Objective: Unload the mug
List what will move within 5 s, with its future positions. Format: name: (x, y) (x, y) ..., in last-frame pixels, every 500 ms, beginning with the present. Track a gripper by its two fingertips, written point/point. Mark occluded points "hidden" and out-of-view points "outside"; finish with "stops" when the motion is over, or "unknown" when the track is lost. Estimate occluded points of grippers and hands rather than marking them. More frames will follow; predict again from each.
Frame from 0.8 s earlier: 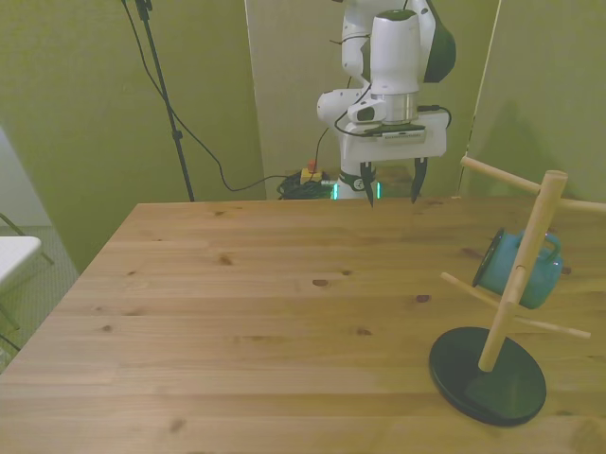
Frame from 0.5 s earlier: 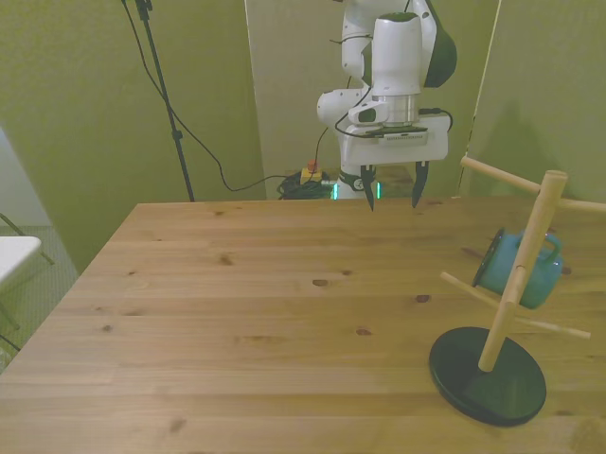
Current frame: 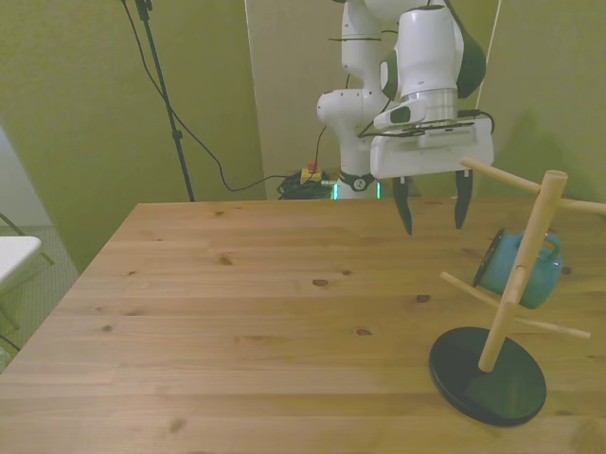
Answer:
blue enamel mug: (519, 269) (519, 269) (519, 269) (520, 269) (524, 266) (532, 264) (544, 261) (546, 252) (544, 250) (469, 249) (364, 261)
gripper: (413, 229)/(459, 224) (457, 237)/(507, 228) (505, 264)/(555, 249) (523, 270)/(570, 251) (530, 263)/(561, 249) (538, 251)/(551, 244) (538, 239)/(538, 239) (548, 216)/(549, 216) (592, 217)/(592, 217) (490, 223)/(490, 223) (386, 240)/(386, 240)

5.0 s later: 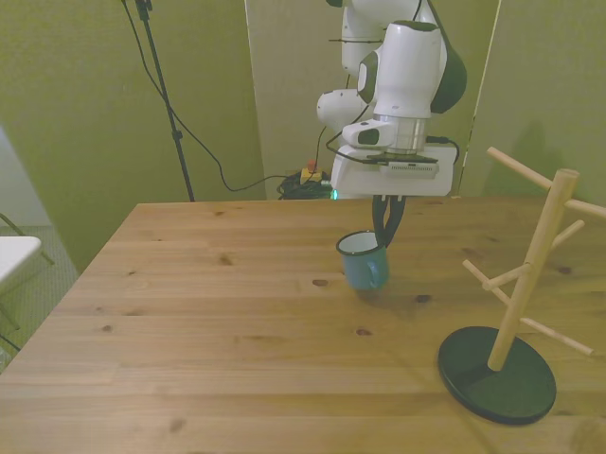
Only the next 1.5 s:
blue enamel mug: (364, 261) (352, 269) stops
gripper: (386, 240)/(386, 240) (372, 254)/(373, 254) (370, 256)/(371, 256) (357, 248)/(371, 248)

